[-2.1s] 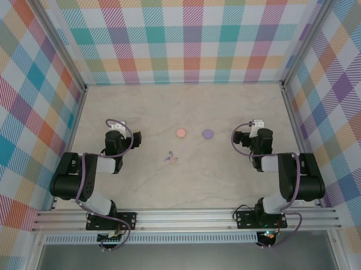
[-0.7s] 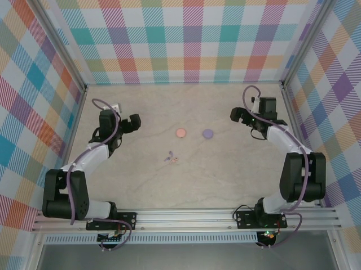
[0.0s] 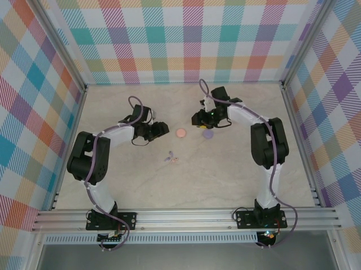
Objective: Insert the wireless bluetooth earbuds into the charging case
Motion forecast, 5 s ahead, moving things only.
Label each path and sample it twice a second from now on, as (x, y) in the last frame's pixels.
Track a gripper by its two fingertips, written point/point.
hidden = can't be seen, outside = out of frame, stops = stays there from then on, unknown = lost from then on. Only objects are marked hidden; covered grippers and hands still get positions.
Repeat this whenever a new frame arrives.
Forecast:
pink charging case: (181, 133) (181, 133) (181, 133) (180, 133) (180, 132) (180, 130) (182, 123) (184, 115) (185, 110) stops
robot's left gripper: (161, 135)/(168, 132) (171, 136)/(177, 132) (174, 136)/(179, 133) (176, 135)/(181, 131) (178, 133)/(181, 131) (178, 131)/(180, 129) (178, 110)/(180, 109) (180, 107)/(181, 107) (182, 109)/(183, 109) stops
robot's right gripper: (192, 124)/(197, 126) (185, 128)/(189, 130) (184, 132)/(186, 134) (183, 133)/(185, 134) (184, 133)/(185, 134) (185, 131)/(189, 133) (195, 111)/(200, 112) (194, 109)/(196, 109) (192, 108)/(194, 107) (187, 111)/(188, 111) (188, 111)/(188, 111)

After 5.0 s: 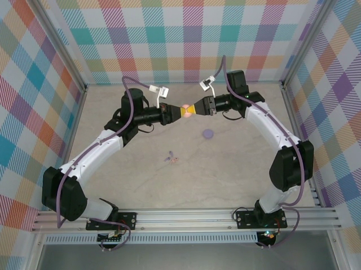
pink charging case: (186, 111) (187, 109) (186, 109) (186, 110) (188, 112) (187, 112) (187, 111) (187, 112) (186, 113) (186, 114) (179, 114)
robot's left gripper: (183, 110)/(185, 111) (185, 110)/(187, 111) (187, 113)/(189, 114) (187, 113)/(189, 114) (188, 116)/(189, 117) (186, 113)/(187, 115) (186, 111)/(187, 114) (190, 115)/(191, 118) (191, 118)/(192, 121) (187, 117)/(188, 121) (178, 117)/(179, 121)
robot's right gripper: (188, 111)/(188, 111) (189, 109)/(189, 109) (189, 109)/(189, 109) (189, 111)/(189, 110) (190, 114)/(190, 113) (190, 114)/(192, 111) (193, 115)/(197, 111) (192, 115)/(197, 110) (194, 108)/(200, 104) (213, 107)/(223, 106) (199, 136)/(207, 137)

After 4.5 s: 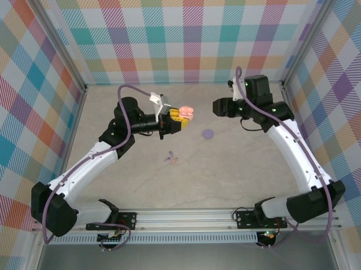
pink charging case: (186, 114) (179, 114) (172, 115) stops
pink earbud: (175, 160) (175, 160) (175, 160) (175, 160) hidden (180, 159) (188, 155) stops
robot's left gripper: (187, 117)/(188, 121) (178, 117)/(180, 121) (173, 118)/(174, 121) stops
robot's right gripper: (213, 106)/(223, 105) (200, 135)/(207, 136) (182, 150)/(188, 150) (173, 158)/(180, 156) (175, 160)/(181, 158) (182, 157)/(187, 155) (188, 154)/(194, 152) (183, 150)/(189, 149) (185, 151)/(191, 151) stops

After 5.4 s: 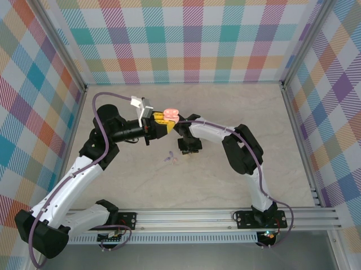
pink charging case: (171, 116) (171, 117) (171, 116) (171, 116) (171, 116) (171, 116) (169, 116) (168, 116) (173, 116) (180, 116) (180, 116)
pink earbud: (190, 154) (190, 154) (190, 154) (190, 154) (190, 154) (190, 154) (197, 146) hidden (197, 118) (191, 113) (188, 114)
robot's left gripper: (172, 119)/(173, 122) (172, 120)/(173, 123) (172, 119)/(173, 123) (171, 119)/(173, 123) (171, 119)/(173, 123) (171, 120)/(173, 123) (169, 118)/(171, 121) (168, 119)/(171, 121) (173, 120)/(175, 121) (181, 120)/(182, 122) (182, 122)/(184, 126)
robot's right gripper: (188, 153)/(192, 152) (189, 153)/(192, 152) (187, 152)/(193, 151) (188, 150)/(193, 148) (188, 153)/(193, 151) (189, 152)/(192, 151) (195, 149)/(197, 149) (199, 127)/(201, 127) (197, 114)/(199, 114) (191, 108)/(192, 108) (186, 109)/(187, 107)

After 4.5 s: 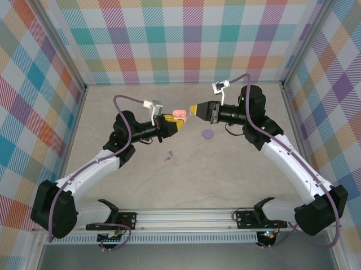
pink charging case: (180, 116) (180, 116) (181, 116) (182, 115) (181, 115) (180, 114) (180, 113) (180, 114) (180, 114) (176, 114) (172, 112)
pink earbud: (191, 113) (188, 114) (184, 115) (184, 115) (183, 115) (183, 115) (183, 115) (182, 116) (183, 116) (180, 115) (176, 113)
robot's left gripper: (181, 120)/(183, 122) (182, 122)/(184, 126) (183, 120)/(184, 124) (184, 119)/(185, 123) (184, 118)/(185, 121) (184, 117)/(185, 120) (184, 117)/(185, 120) (183, 117)/(185, 121) (182, 118)/(184, 121) (178, 117)/(180, 121) (171, 115)/(174, 118)
robot's right gripper: (191, 108)/(192, 108) (186, 109)/(187, 107) (184, 109)/(186, 107) (184, 109)/(186, 107) (184, 109)/(185, 108) (184, 110)/(185, 108) (183, 111)/(184, 110) (183, 113)/(187, 110) (188, 114)/(196, 110) (205, 114)/(217, 113) (192, 135)/(202, 135)

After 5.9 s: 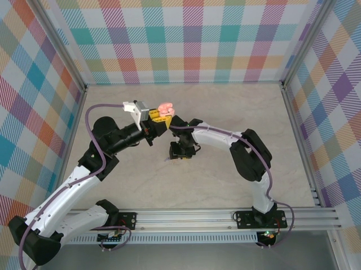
pink earbud: (175, 161) (175, 161) (178, 161) (196, 157) (199, 157) (199, 157) (199, 157) (199, 157) (199, 157) (202, 155) (207, 154)
robot's right gripper: (174, 159)/(181, 158) (172, 159)/(178, 159) (175, 160)/(180, 159) (193, 157)/(197, 156) (195, 156)/(201, 155) (194, 157)/(200, 155) (196, 156)/(201, 155) (196, 155)/(200, 154) (196, 156)/(201, 154) (198, 155)/(202, 154) (204, 151)/(210, 151)

